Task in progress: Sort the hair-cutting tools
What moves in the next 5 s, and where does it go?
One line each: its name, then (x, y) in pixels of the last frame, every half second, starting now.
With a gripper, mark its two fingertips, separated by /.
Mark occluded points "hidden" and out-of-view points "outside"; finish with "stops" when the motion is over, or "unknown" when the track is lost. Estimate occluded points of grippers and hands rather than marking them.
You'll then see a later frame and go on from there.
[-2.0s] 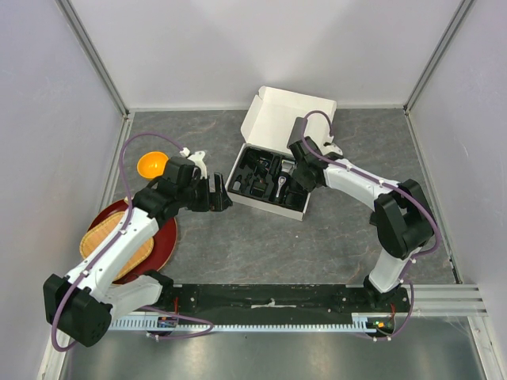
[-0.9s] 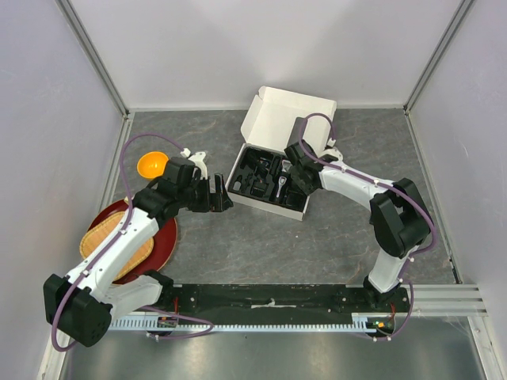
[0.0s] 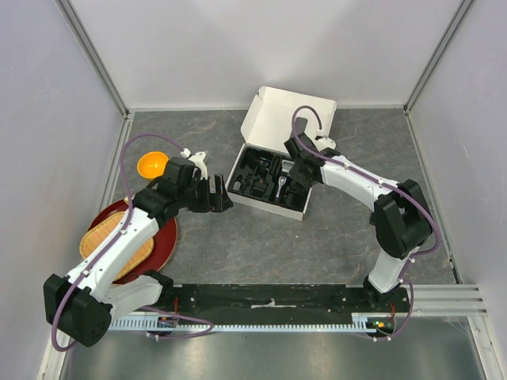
robot's right gripper: (295, 176)/(302, 180) (297, 184)/(301, 185) (295, 172)/(308, 177) (316, 162)/(339, 175) (348, 168)/(370, 184) (368, 181)/(390, 197) (374, 202)/(396, 218) (371, 209)/(392, 225) (371, 211)/(385, 222) (371, 211)/(382, 220) (366, 208)/(384, 222)

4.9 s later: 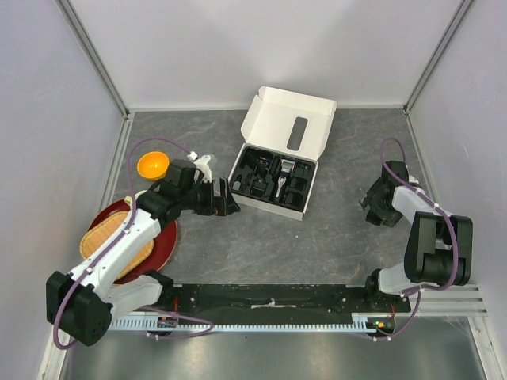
small black clipper comb guard: (374, 218) (373, 217) (369, 216) (363, 213) (363, 213) (362, 213) (360, 211) (353, 202) (316, 179) hidden hidden
robot's right gripper: (366, 208)/(384, 222) (366, 212)/(383, 223) (369, 212)/(380, 219) (355, 201)/(364, 207) (351, 200)/(371, 210) (352, 211)/(371, 219) (357, 209)/(370, 214) (353, 205)/(366, 210) (315, 171)/(327, 177) (285, 160)/(297, 165) (290, 160)/(301, 165)

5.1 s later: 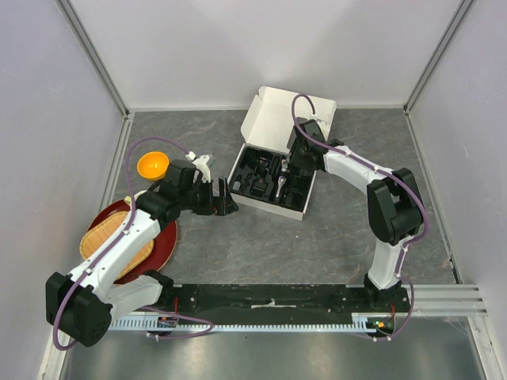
white hair clipper kit box with hinged lid: (280, 154) (280, 154) (280, 154) (280, 154) (286, 154) (292, 155) stops
robot's right gripper: (291, 161)/(303, 166) (297, 164)/(308, 168) (296, 165)/(309, 170) (297, 165)/(309, 170) (298, 165)/(314, 173) (299, 163)/(321, 171) (303, 164)/(316, 168) (308, 166)/(314, 168) (306, 164)/(319, 168) (304, 163)/(312, 164) (309, 166)/(311, 167)

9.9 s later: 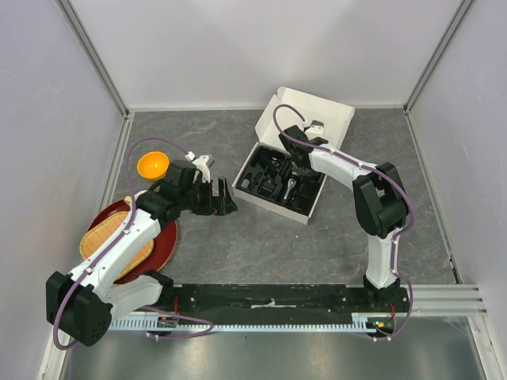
white hair clipper kit box with hinged lid: (292, 155) (292, 155) (292, 155) (292, 155) (292, 156) (292, 157) (292, 157) (292, 158) (294, 155) (292, 150) (291, 168)
robot's left gripper: (214, 207)/(236, 208) (211, 203)/(233, 204) (210, 185)/(230, 179) (220, 182)/(231, 178) (231, 197)/(242, 195) (235, 213)/(248, 212) (216, 152)/(229, 145) (232, 146)/(243, 139) (251, 141)/(260, 136) (252, 147)/(260, 142) (252, 139)/(259, 135)
robot's right gripper: (310, 172)/(310, 173) (310, 167)/(318, 168) (342, 180)/(351, 185) (329, 204)/(336, 208) (325, 216)/(332, 219) (334, 221)/(343, 225) (358, 169)/(367, 177) (344, 163)/(350, 169) (331, 153)/(337, 160) (332, 145)/(337, 151) (329, 144)/(335, 150)

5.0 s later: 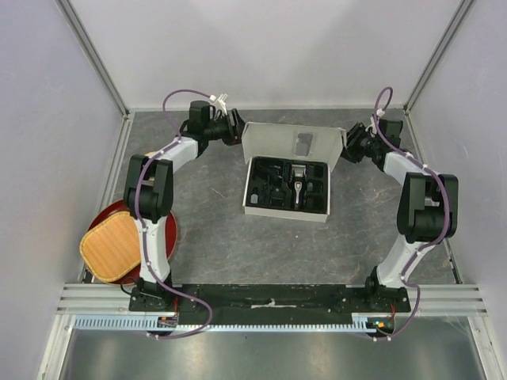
white hair clipper kit box with hinged lid: (291, 170) (291, 169) (291, 170) (291, 170) (291, 170) (291, 170) (291, 170) (291, 170) (289, 177) (289, 182) (288, 187)
robot's left gripper: (251, 139)/(259, 135) (235, 148)/(245, 143) (240, 162)/(246, 160) (241, 164)/(247, 162) (243, 163)/(249, 162) (243, 164)/(250, 162) (241, 165)/(248, 164) (242, 161)/(249, 160) (242, 164)/(249, 163) (239, 166)/(246, 165) (231, 154)/(244, 151)
robot's right gripper: (330, 145)/(335, 151) (343, 145)/(351, 151) (335, 157)/(343, 162) (335, 160)/(343, 165) (336, 160)/(344, 165) (337, 163)/(345, 168) (344, 155)/(353, 160) (338, 155)/(345, 160) (335, 164)/(342, 168) (342, 167)/(350, 171) (333, 150)/(345, 155)

